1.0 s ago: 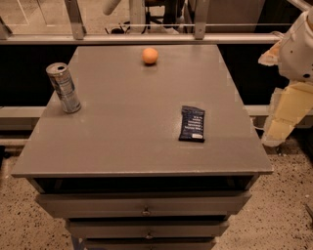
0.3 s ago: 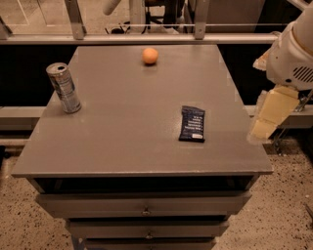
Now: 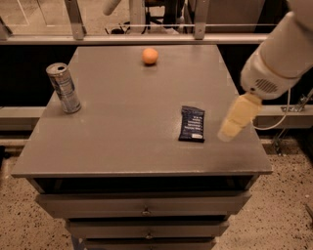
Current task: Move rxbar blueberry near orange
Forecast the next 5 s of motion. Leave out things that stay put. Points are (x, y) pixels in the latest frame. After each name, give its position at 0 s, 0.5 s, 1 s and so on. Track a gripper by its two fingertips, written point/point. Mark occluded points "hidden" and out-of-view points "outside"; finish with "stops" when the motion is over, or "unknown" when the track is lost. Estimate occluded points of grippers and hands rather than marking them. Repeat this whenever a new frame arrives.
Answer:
dark blue rxbar blueberry bar: (192, 124) (192, 124) (192, 124) (192, 124) (192, 124) (190, 119) (188, 114) (188, 105) (193, 86) (197, 80) (202, 68)
robot gripper with yellow fingers: (224, 138)/(244, 79) (196, 133)/(223, 89) (177, 127)/(211, 99) (168, 127)/(210, 107) (167, 131)/(210, 116) (171, 122)/(202, 112) (175, 114)/(193, 108) (180, 102)/(189, 99) (185, 84)/(194, 81) (189, 79)/(198, 76) (195, 67)/(203, 64)

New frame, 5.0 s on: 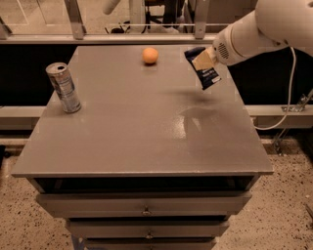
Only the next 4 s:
dark blue rxbar blueberry bar: (202, 68) (195, 63) (185, 63) (178, 66) (175, 67) (174, 67) (173, 66) (172, 68) (171, 70)
robot gripper with yellow fingers: (195, 67)/(203, 64) (188, 61)/(196, 59) (179, 61)/(186, 59) (172, 64)/(179, 62) (170, 63)/(178, 62) (170, 61)/(179, 60) (171, 59)/(180, 59) (165, 61)/(183, 57) (159, 63)/(185, 56)

